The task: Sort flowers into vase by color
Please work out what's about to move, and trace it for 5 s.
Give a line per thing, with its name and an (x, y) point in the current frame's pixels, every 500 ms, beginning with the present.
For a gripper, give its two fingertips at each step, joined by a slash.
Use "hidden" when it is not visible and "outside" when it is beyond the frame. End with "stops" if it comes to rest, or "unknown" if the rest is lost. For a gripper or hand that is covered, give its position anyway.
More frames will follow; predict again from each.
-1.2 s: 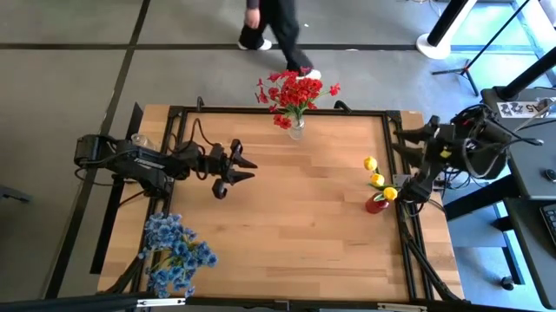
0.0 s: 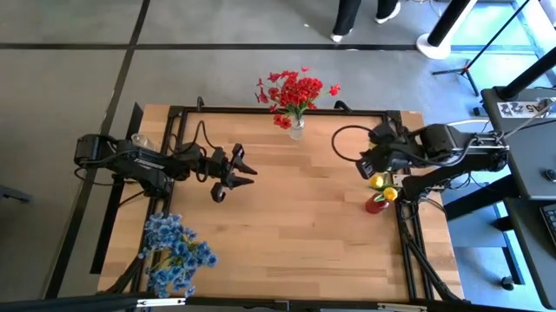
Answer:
robot's left gripper: (256, 174)/(253, 181) (255, 177)/(251, 184) (255, 177)/(251, 184) (253, 189)/(248, 196) (251, 195)/(246, 202) (251, 196)/(247, 203) (252, 198)/(247, 205) (253, 192)/(248, 199) (242, 164)/(241, 171) (230, 179)/(229, 187) (219, 179)/(217, 187)
robot's right gripper: (361, 153)/(371, 146) (379, 131)/(388, 124) (368, 137)/(375, 132) (376, 124)/(378, 122) (386, 138)/(386, 138) (375, 130)/(375, 130) (362, 141)/(362, 141) (354, 148)/(355, 147) stops

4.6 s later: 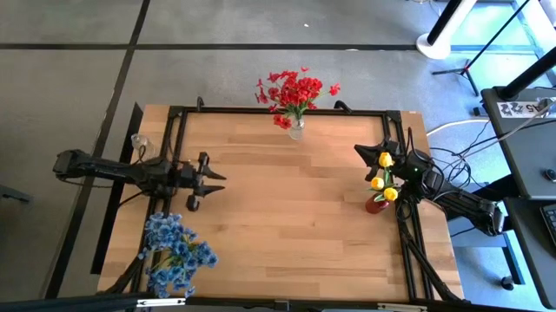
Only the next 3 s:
robot's left gripper: (227, 179)/(226, 187) (218, 183)/(215, 190) (220, 174)/(219, 181) stops

